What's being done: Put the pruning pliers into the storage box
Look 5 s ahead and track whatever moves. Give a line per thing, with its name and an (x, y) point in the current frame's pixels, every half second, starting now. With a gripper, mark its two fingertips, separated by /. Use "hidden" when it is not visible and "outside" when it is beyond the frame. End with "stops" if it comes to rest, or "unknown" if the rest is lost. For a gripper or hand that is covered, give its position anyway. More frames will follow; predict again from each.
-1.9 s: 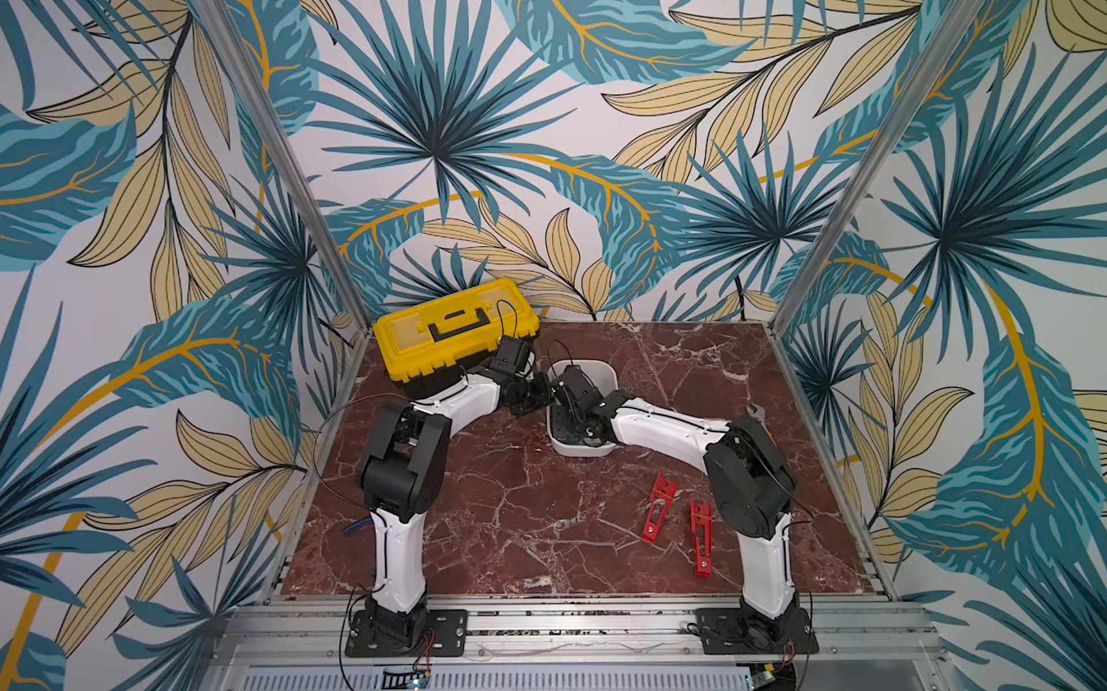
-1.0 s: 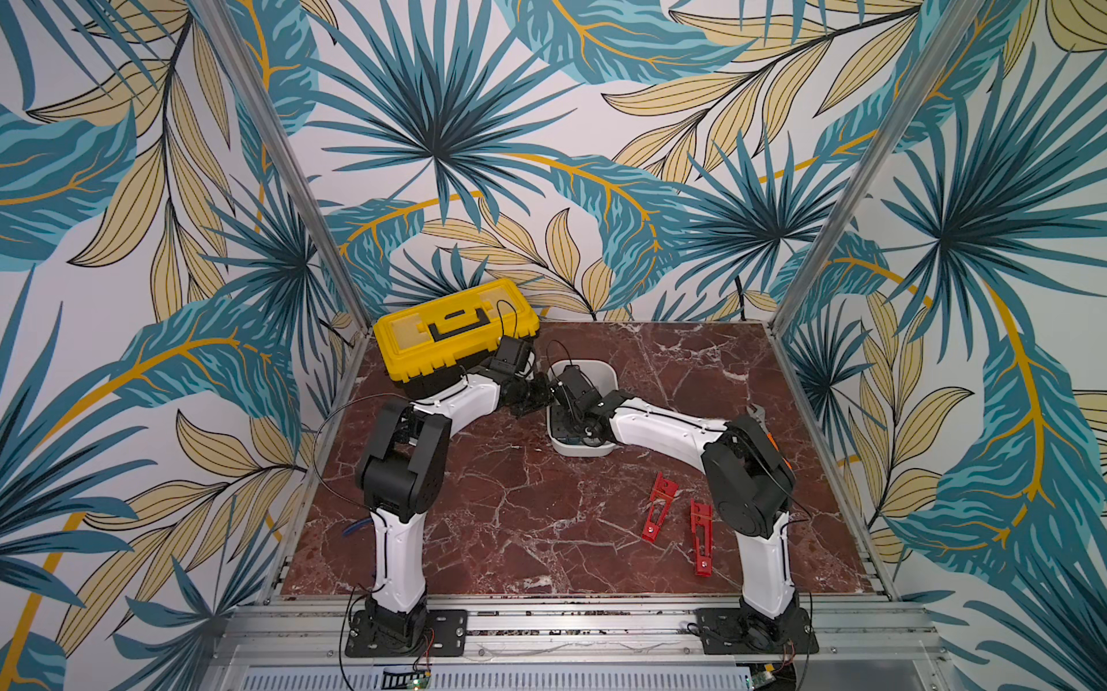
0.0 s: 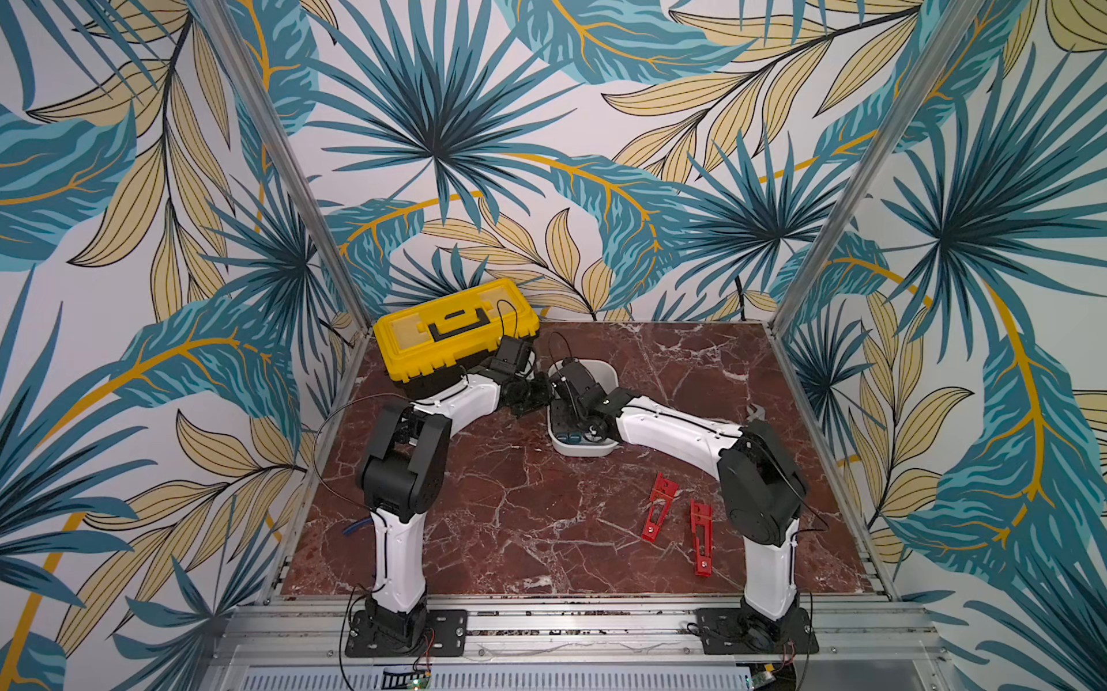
right gripper: (553, 406)/(557, 432) (567, 403)/(571, 430) (605, 451)/(606, 478) (642, 499)/(642, 525) (633, 508)/(637, 532) (642, 508)/(645, 532) (639, 505)/(641, 529) (638, 504)/(640, 529) (637, 493)/(638, 517) (626, 466)/(626, 491) (581, 428)/(583, 454)

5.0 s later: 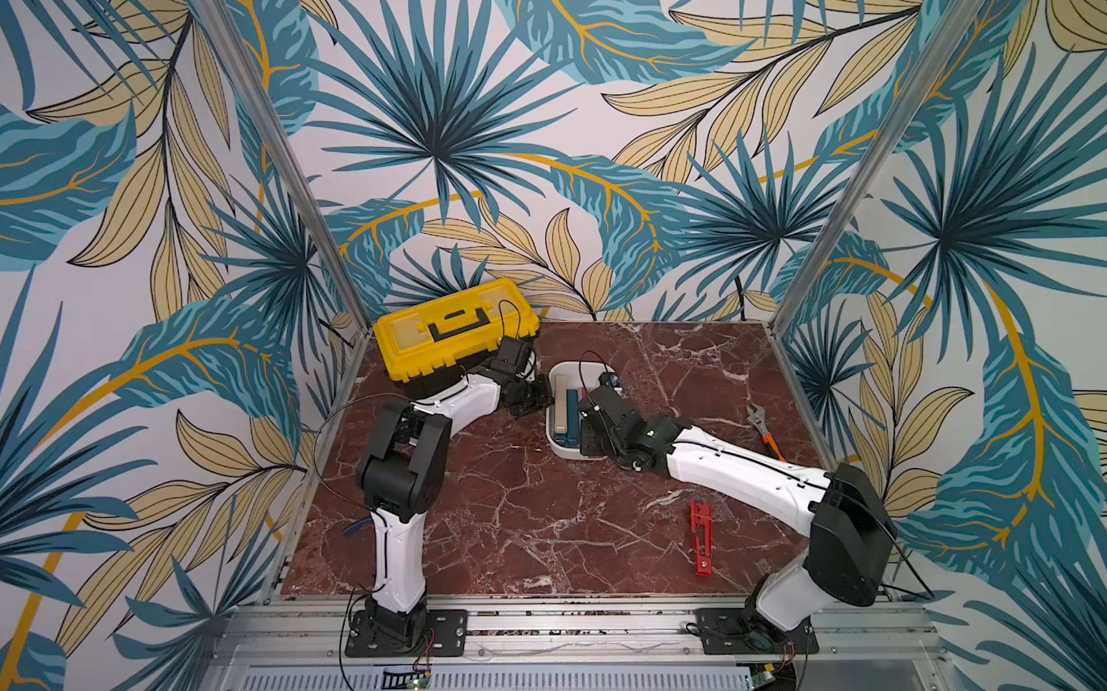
right gripper: (581, 428)/(583, 454) (577, 408)/(580, 434) (573, 403)/(577, 428) stops

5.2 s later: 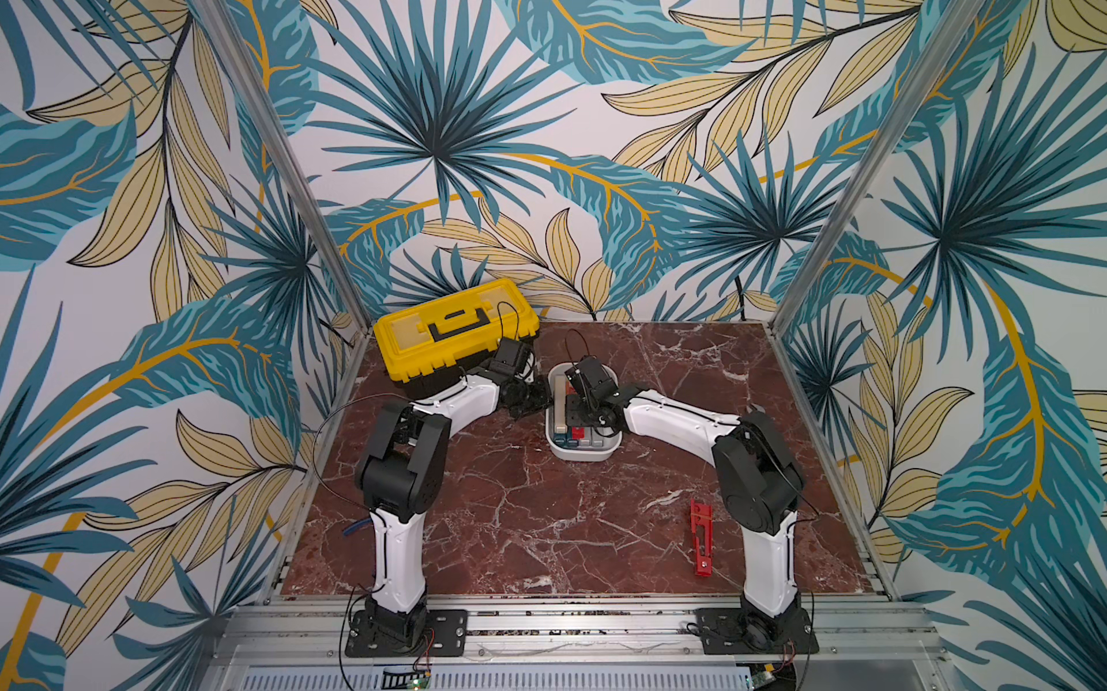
right gripper: (569, 401)/(574, 425) (588, 394)/(590, 423) (655, 471)/(656, 498) (693, 526)/(693, 553) (692, 534)/(694, 561) (687, 536)/(688, 561) (681, 535)/(681, 559) (672, 534)/(672, 558) (666, 532)/(666, 556) (668, 527)/(668, 553) (643, 487)/(643, 511)

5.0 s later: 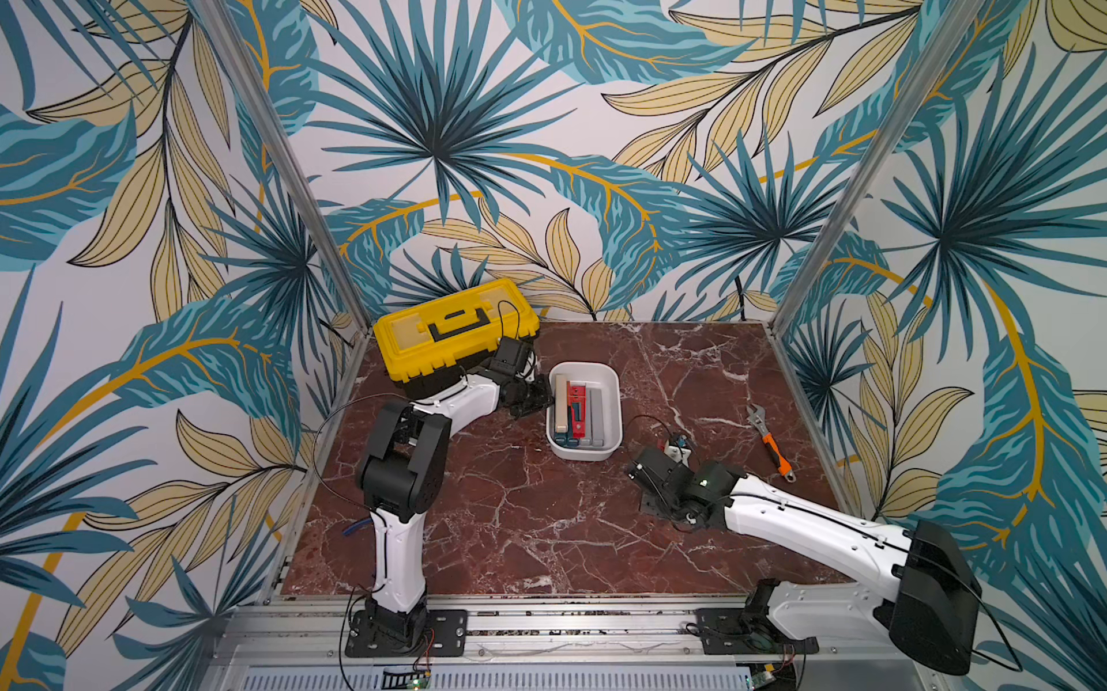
right gripper: (643, 487)/(643, 511) (625, 458)/(626, 484) (604, 422)/(607, 449) (595, 411)/(599, 438) (589, 406)/(593, 432) (583, 401)/(586, 427) (582, 406)/(585, 432) (581, 409)/(584, 435) (580, 409)/(583, 435) (582, 407)/(585, 434) (587, 397)/(589, 425)

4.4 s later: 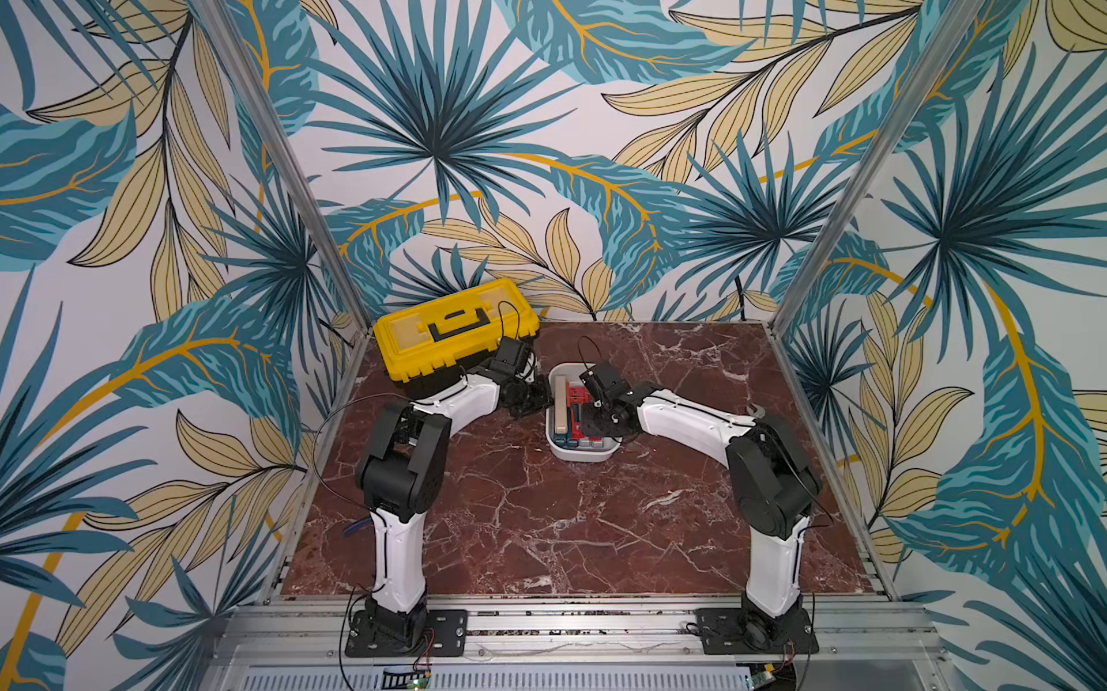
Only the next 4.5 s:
left gripper: (548, 390)/(552, 404) (548, 386)/(553, 402) (547, 381)/(553, 400) (541, 382)/(547, 402) (535, 384)/(538, 406) (523, 392)/(524, 418) (494, 418)/(492, 446) (481, 427)/(479, 454) (476, 431)/(474, 455) (472, 434)/(470, 456)
right gripper: (581, 409)/(585, 435) (586, 399)/(589, 427) (591, 389)/(592, 418) (602, 391)/(603, 421) (615, 395)/(616, 427) (637, 405)/(637, 437) (674, 417)/(674, 446) (677, 417)/(678, 445) (683, 418)/(683, 443) (691, 419)/(690, 443)

